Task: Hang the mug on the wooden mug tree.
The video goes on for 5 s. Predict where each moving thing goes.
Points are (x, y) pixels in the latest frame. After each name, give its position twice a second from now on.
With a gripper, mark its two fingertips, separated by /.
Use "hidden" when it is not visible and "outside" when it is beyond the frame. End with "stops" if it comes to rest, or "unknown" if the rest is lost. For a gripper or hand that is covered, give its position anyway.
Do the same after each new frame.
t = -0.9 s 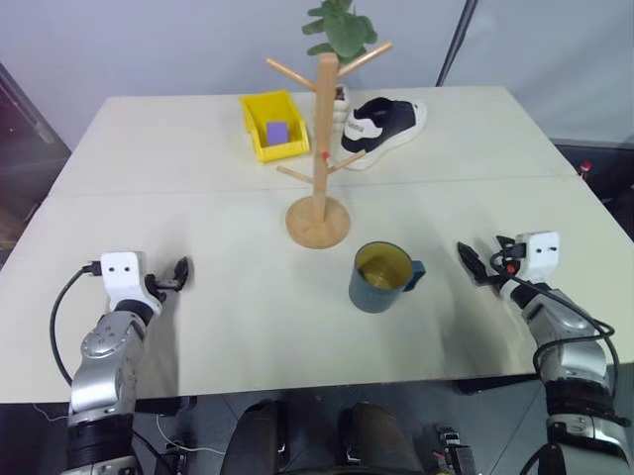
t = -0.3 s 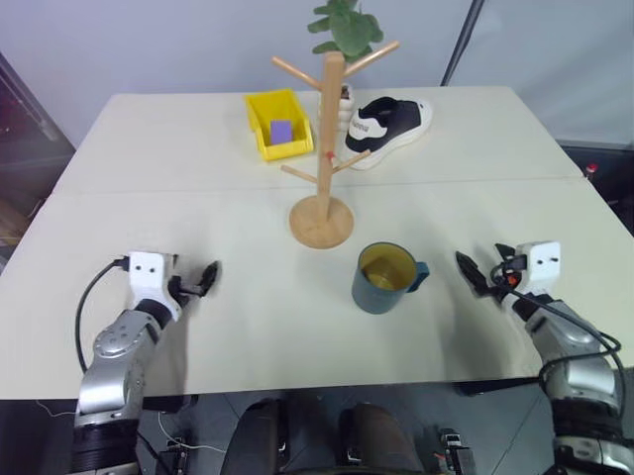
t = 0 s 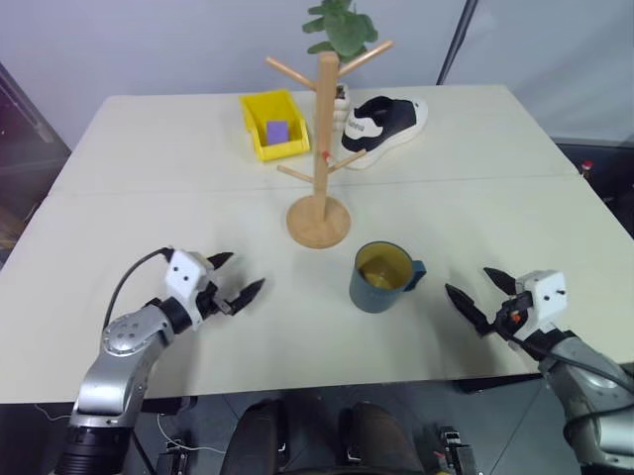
blue mug with yellow interior: (383, 277) (383, 277) (383, 277) (389, 283) (373, 257) (347, 219) (326, 189) (323, 188) (322, 187) (328, 189) (329, 190)
left gripper: (234, 253)/(265, 279) (273, 273)/(295, 313) (282, 280)/(302, 323) (281, 280)/(301, 323) (274, 265)/(298, 306) (265, 239)/(292, 279) (259, 215)/(289, 256) (265, 208)/(295, 250) (269, 204)/(299, 249) (269, 203)/(298, 248) (216, 223)/(251, 244)
right gripper: (445, 284)/(483, 267) (416, 286)/(454, 267) (404, 285)/(438, 261) (410, 271)/(422, 261) (394, 238)/(400, 232) (366, 195)/(371, 189) (343, 162)/(348, 156) (338, 162)/(343, 156) (334, 162)/(339, 156) (339, 164)/(351, 151) (389, 214)/(409, 198)

